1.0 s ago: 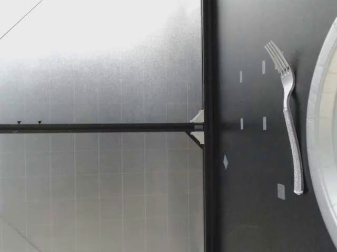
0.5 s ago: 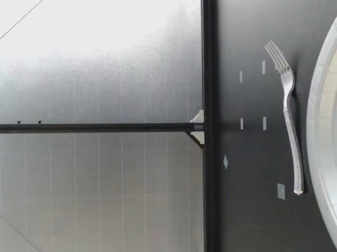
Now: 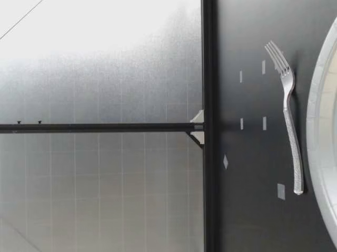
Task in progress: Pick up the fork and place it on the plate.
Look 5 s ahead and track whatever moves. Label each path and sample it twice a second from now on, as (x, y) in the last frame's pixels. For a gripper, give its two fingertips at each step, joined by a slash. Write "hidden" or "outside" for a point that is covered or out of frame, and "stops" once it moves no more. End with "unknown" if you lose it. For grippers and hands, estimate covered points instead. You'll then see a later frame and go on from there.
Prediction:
silver fork: (288, 114) (288, 114) (288, 114) (288, 114) (288, 114) (288, 114) (288, 114) (288, 115) (269, 112) (167, 95) (64, 79)
left gripper: outside outside (90, 204)/(85, 202) (164, 162)/(157, 162) (247, 113)/(239, 113) (280, 98)/(270, 100) (297, 101)/(285, 103) (294, 102)/(288, 104) (296, 107)/(292, 108) outside outside

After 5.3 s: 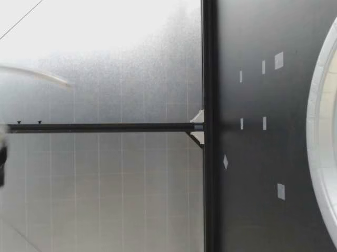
silver fork: (3, 69) (1, 58) (2, 51) (4, 45) (6, 39) (67, 21) (151, 4) (257, 4) (312, 4) (329, 5) (333, 8)
left gripper: outside outside outside outside outside outside (32, 161)/(49, 162) (46, 165)/(61, 166) (61, 170)/(74, 171) (70, 175)/(81, 176) (76, 176)/(86, 177)
right gripper: outside (27, 48)/(45, 57) (27, 50)/(42, 58) (27, 53)/(38, 58) (27, 55)/(34, 58) outside outside outside outside outside outside

